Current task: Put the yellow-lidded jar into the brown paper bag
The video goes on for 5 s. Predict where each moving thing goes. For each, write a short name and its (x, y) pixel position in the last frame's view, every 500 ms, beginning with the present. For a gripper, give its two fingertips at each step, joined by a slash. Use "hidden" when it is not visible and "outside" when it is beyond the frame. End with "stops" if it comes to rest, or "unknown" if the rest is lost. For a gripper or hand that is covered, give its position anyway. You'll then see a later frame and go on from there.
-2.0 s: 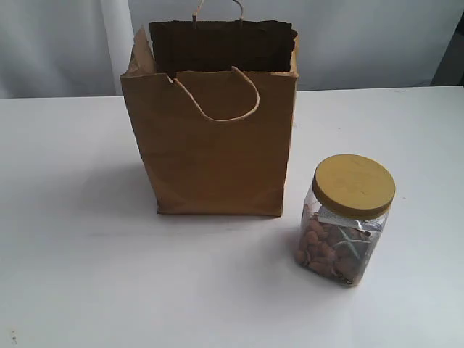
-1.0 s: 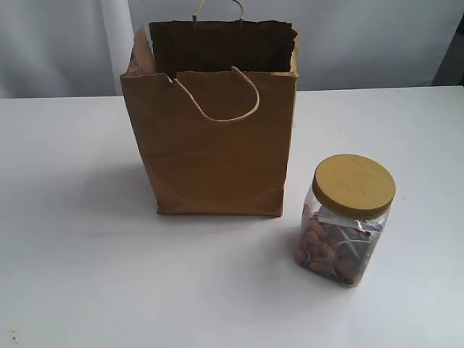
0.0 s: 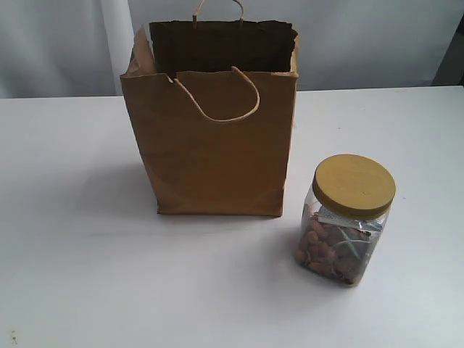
yellow-lidded clear jar of almonds: (345, 220) (345, 220) (345, 220) (345, 220) (345, 220) (345, 220) (345, 220) (345, 220) (346, 221) (350, 218) (374, 177)
robot's right gripper: outside (433, 165)/(433, 165) (368, 157)/(368, 157) (341, 165)/(386, 141) (322, 157)/(387, 117) (321, 150)/(370, 91) (310, 171)/(354, 118) (310, 195)/(350, 145) (322, 209)/(362, 160) (332, 214)/(368, 168) (345, 194)/(381, 144)

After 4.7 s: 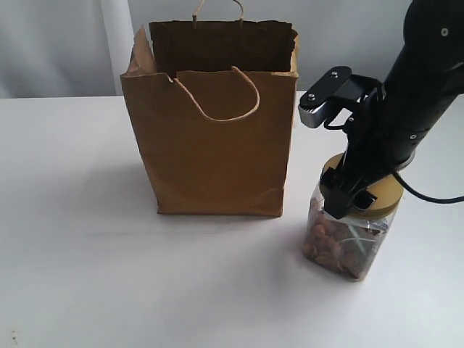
yellow-lidded clear jar of almonds: (353, 216) (388, 152) (413, 76) (361, 4) (245, 1) (199, 15) (212, 45) (231, 78) hidden hidden hidden
robot's right gripper: (336, 210)/(371, 163) (368, 180)/(409, 126) (407, 42)/outside outside outside outside outside (193, 32)/(256, 23) (196, 91)/(252, 79) (203, 118)/(257, 105) (203, 120)/(256, 106)

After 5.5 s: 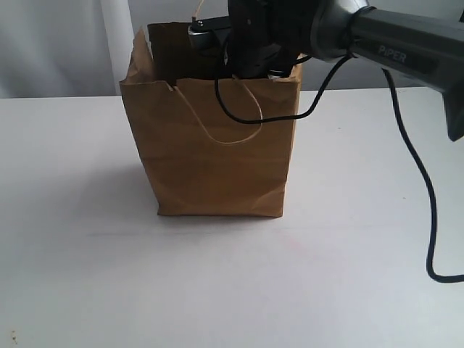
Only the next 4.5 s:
robot's right gripper: (196, 125)/(255, 112) (203, 81)/(232, 76) (223, 25)/(223, 25) outside (409, 130)/(409, 130) (404, 195)/(404, 195) (446, 159)/(446, 159) outside outside outside

